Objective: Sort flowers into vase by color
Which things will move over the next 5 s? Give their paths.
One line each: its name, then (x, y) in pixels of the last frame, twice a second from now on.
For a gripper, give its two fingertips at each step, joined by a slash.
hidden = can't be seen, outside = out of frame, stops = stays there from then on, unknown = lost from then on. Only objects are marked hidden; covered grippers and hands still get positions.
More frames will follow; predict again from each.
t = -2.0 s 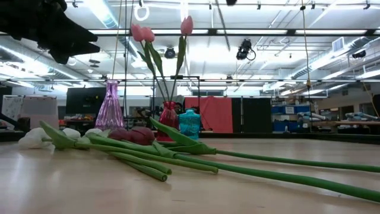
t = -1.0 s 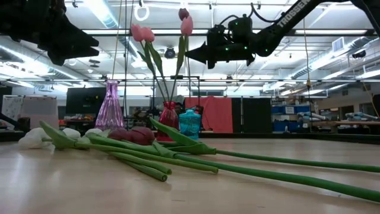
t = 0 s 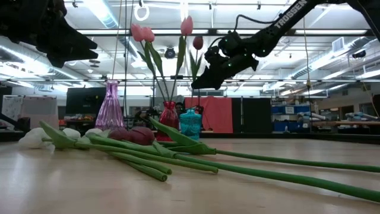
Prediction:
dark red tulip: (240, 153) (240, 153) (240, 153) (240, 153) (240, 153) (240, 153) (240, 153) (240, 153) (240, 153) (238, 152) (223, 124)
dark red tulip: (217, 165) (217, 165) (217, 165) (217, 165) (217, 165) (217, 165) (217, 165) (217, 165) (216, 165) (193, 166) (136, 169)
white tulip: (107, 148) (107, 148) (107, 148) (107, 148) (107, 148) (107, 148) (107, 148) (107, 148) (107, 148) (96, 152) (65, 160)
white tulip: (109, 151) (109, 151) (109, 151) (109, 151) (109, 151) (109, 151) (109, 151) (109, 151) (108, 151) (94, 154) (55, 161)
white tulip: (120, 156) (120, 156) (120, 156) (120, 156) (120, 156) (120, 156) (120, 156) (120, 156) (120, 156) (104, 158) (60, 165)
robot's right gripper: (191, 84)/(192, 86) (218, 83)/(220, 85) (250, 106)/(251, 109) (247, 100)/(248, 103) (233, 109)/(233, 115) (224, 147)/(225, 145) (215, 146)/(217, 145) (215, 147)/(217, 146) (220, 158)/(222, 157) (226, 159)/(226, 159) (230, 141)/(230, 141)

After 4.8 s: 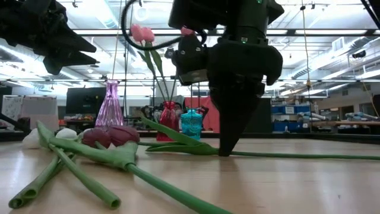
dark red tulip: (235, 151) (205, 83) (215, 37) (208, 36) (198, 54) (194, 61) (190, 69) (192, 78) (194, 83) stops
robot's right gripper: (228, 157)/(228, 157) (217, 91)/(217, 91) (218, 8)/(218, 8) (210, 38)/(210, 38) (193, 55)/(193, 55) (190, 55)/(190, 55) (187, 62)/(187, 62) (190, 77)/(190, 78) (202, 99)/(203, 100) (197, 99)/(198, 100) (195, 99)/(198, 100)

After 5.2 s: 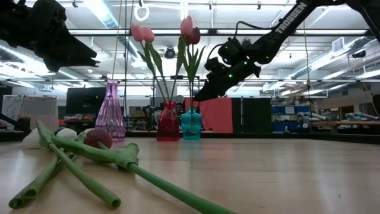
dark red tulip: (191, 83) (190, 83) (187, 83) (188, 83) (198, 74) (215, 68) (231, 71) (238, 78) (238, 80) (236, 81) (236, 82)
dark red tulip: (192, 82) (191, 82) (184, 83) (183, 83) (194, 76) (211, 71) (228, 74) (237, 80) (238, 82) (236, 84) (235, 84)
teal glass vase: (191, 125) (189, 125) (187, 125) (189, 125) (212, 114) (230, 106) (244, 110) (259, 118) (258, 121) (250, 124) (250, 124)
robot's right gripper: (193, 99)/(196, 101) (189, 105)/(193, 104) (181, 112)/(185, 111) (184, 113)/(186, 113) (209, 100)/(208, 102) (219, 85)/(221, 87) (242, 98)/(244, 100) (252, 104)/(254, 104) (251, 103)/(253, 103) (235, 103)/(238, 104) (239, 96)/(242, 97)

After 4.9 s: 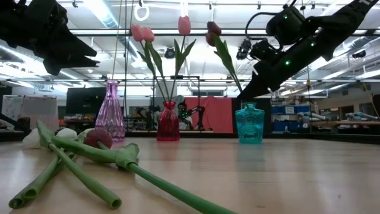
dark red tulip: (137, 168) (137, 168) (137, 168) (137, 168) (137, 168) (136, 169) (146, 163) (196, 126) (211, 88) (219, 74) (227, 71)
white tulip: (65, 160) (65, 160) (65, 160) (65, 160) (65, 160) (65, 160) (58, 160) (27, 160) stops
white tulip: (55, 161) (55, 161) (55, 161) (55, 161) (55, 161) (55, 161) (51, 159) (37, 152) stops
white tulip: (60, 165) (60, 165) (60, 165) (60, 165) (60, 165) (60, 165) (59, 162) (56, 152) stops
robot's left gripper: (96, 64)/(96, 55) (96, 64)/(96, 55) (95, 64)/(95, 54) (95, 68)/(80, 51) (114, 106)/(93, 111) (119, 143)/(92, 157) (105, 152)/(99, 155) (112, 110)/(111, 111) (130, 81)/(129, 82) (138, 76)/(137, 77) (148, 72)/(145, 75)
robot's right gripper: (237, 99)/(241, 99) (258, 84)/(260, 88) (269, 65)/(264, 76) (263, 53)/(251, 71) (261, 41)/(246, 60) (256, 39)/(241, 57) (252, 29)/(238, 52) (238, 17)/(227, 43) (207, 60)/(206, 73) (196, 75)/(198, 81) (201, 86)/(202, 88)

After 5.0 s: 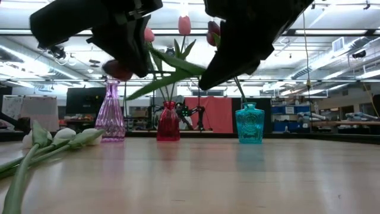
dark red tulip: (227, 71) (238, 68) (241, 56) (239, 37) (238, 18) (229, 19) (215, 32) (201, 45) (192, 49) (190, 44) (190, 35)
robot's left gripper: (148, 72)/(145, 75) (139, 36)/(135, 41) (153, 8)/(153, 3) outside outside outside outside (189, 10)/(189, 9) (196, 18)/(196, 17) outside outside
robot's right gripper: (201, 86)/(202, 88) (223, 103)/(223, 103) (182, 14)/(183, 15) outside outside outside outside outside outside outside/(213, 5) outside

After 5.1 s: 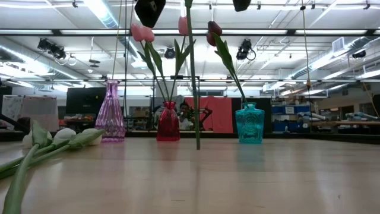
dark red tulip: (191, 33) (214, 25) (238, 16) (257, 14) (249, 36) (246, 59) (247, 67) (247, 72) (242, 73) stops
white tulip: (27, 160) (27, 160) (27, 160) (27, 160) (27, 160) (27, 160) (27, 160) (27, 160) (27, 160) (35, 158) (74, 148)
robot's left gripper: outside outside (195, 9)/outside (163, 22)/(161, 11) (138, 19)/(135, 7) (130, 33)/(126, 22) (129, 33)/(126, 21) (130, 32)/(126, 21) (95, 69)/(86, 57) (48, 129)/(21, 130) (57, 148)/(38, 156)
robot's right gripper: outside outside outside outside outside (233, 13)/(234, 14) (237, 39)/(238, 40) (249, 32)/(250, 36) outside/(260, 7) outside outside

